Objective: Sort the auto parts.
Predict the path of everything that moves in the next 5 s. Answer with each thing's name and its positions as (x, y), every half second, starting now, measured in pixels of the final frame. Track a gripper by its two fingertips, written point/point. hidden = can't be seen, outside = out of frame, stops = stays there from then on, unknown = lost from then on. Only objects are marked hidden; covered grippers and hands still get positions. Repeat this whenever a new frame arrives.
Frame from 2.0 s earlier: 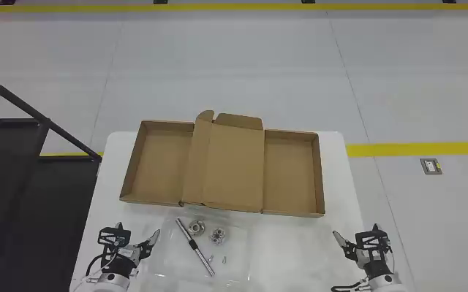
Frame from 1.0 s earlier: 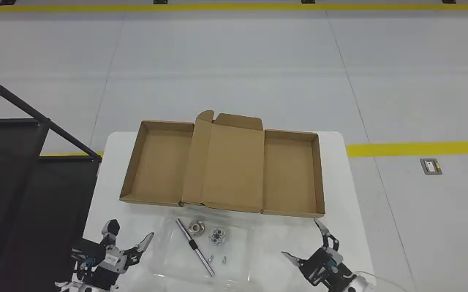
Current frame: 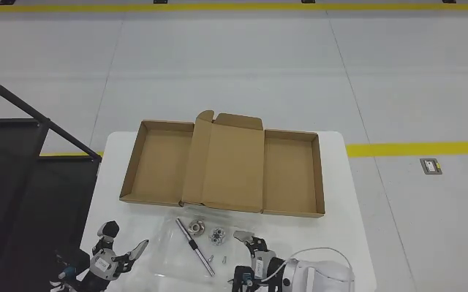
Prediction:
round silver hub with holes: (218, 236) (218, 236) (218, 236) (218, 236) (212, 243) (201, 254) (213, 245) (245, 206) (278, 167) (287, 163) (288, 165)
robot's left gripper: (110, 221)/(149, 243) (116, 224)/(154, 251) stops
robot's right gripper: (229, 285)/(237, 229) (215, 278)/(217, 225) (219, 273)/(213, 224) (216, 268)/(210, 222) (215, 254)/(211, 223) (196, 259)/(192, 240) (196, 269)/(193, 248) (231, 190)/(243, 173) (272, 158)/(284, 150) (279, 164)/(293, 155) (268, 163)/(299, 143)

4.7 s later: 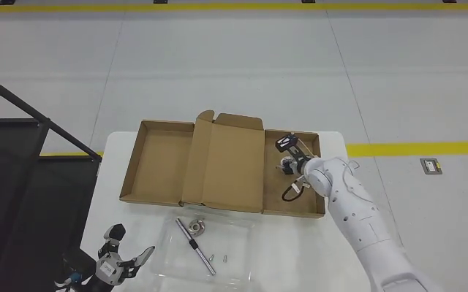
robot's right gripper: (275, 167)/(299, 153) (263, 172)/(294, 143) (231, 259)/(232, 205) (229, 260)/(229, 207) (214, 277)/(213, 226) (216, 278)/(214, 230) (223, 280)/(218, 239) (225, 269)/(221, 245) (224, 268)/(221, 250) (218, 255)/(218, 254) (215, 244)/(215, 243)

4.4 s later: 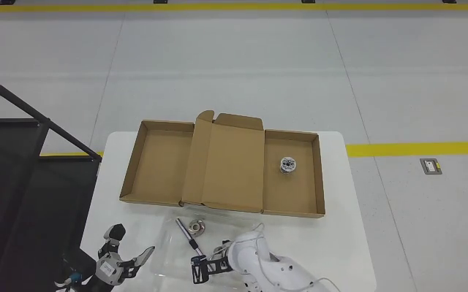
small silver bolt: hidden hidden hidden (228, 218) (254, 207) (281, 197) (295, 190) hidden (295, 188) stops
robot's right gripper: (220, 256)/(220, 255) (212, 246)/(212, 244) (212, 235)/(213, 234) (240, 228)/(241, 226) (281, 171)/(282, 170) (297, 187)/(298, 186) (294, 189)/(300, 185) (277, 190)/(305, 166) (228, 259)/(230, 208) (224, 269)/(222, 215) (220, 274)/(206, 227)

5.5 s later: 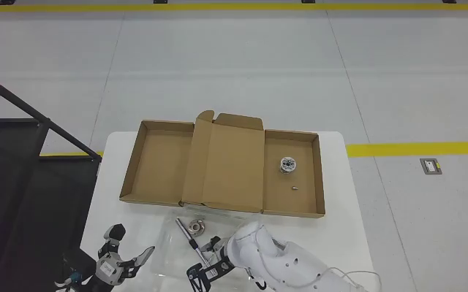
small silver bolt: (211, 258) hidden hidden hidden hidden (207, 254) (206, 250) (235, 229) (265, 194) (286, 190) hidden
robot's right gripper: (216, 270)/(204, 243) (214, 266)/(205, 247) (213, 268)/(204, 251) (208, 259)/(208, 257) (206, 252)/(206, 250) (195, 248)/(195, 246) (205, 250)/(205, 248) (225, 224)/(226, 222) (263, 193)/(264, 191) (284, 189)/(285, 187) (286, 195)/(287, 194)

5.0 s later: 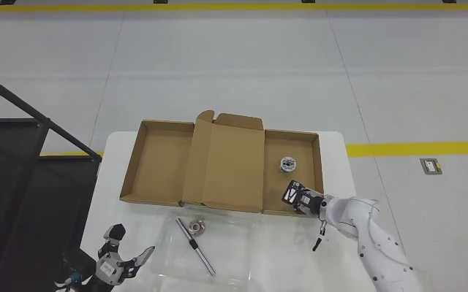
robot's left gripper: (116, 224)/(155, 250) (116, 224)/(155, 250) (118, 221)/(158, 252) (157, 219)/(185, 266) (176, 216)/(191, 263) (187, 222)/(185, 269) (202, 228)/(184, 269) (201, 225)/(184, 267) (199, 235)/(180, 271) (199, 234)/(186, 256) (201, 236)/(191, 252)
robot's right gripper: (286, 195)/(287, 194) (284, 201)/(290, 189) (271, 204)/(299, 167) (270, 274)/(301, 223) outside/(331, 242) outside/(330, 241) outside/(344, 243) stops

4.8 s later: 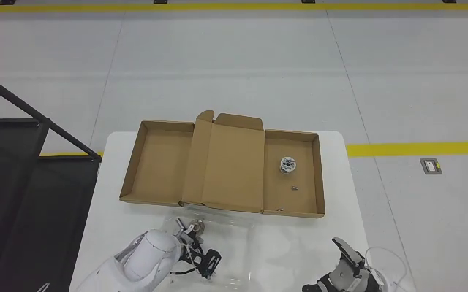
metal rod with black band: (195, 247) (195, 247) (195, 247) (195, 247) (198, 246) (205, 247) (203, 246) (200, 237) (199, 235) (185, 213) (165, 182)
robot's left gripper: (201, 234)/(190, 251) (199, 237)/(189, 254) (199, 237)/(187, 254) (197, 239)/(188, 252) (199, 240)/(195, 246) (204, 245)/(204, 246) (201, 244)/(200, 245) (198, 235)/(198, 236) (196, 231)/(195, 232) (187, 213)/(187, 214) (156, 177)/(157, 179)

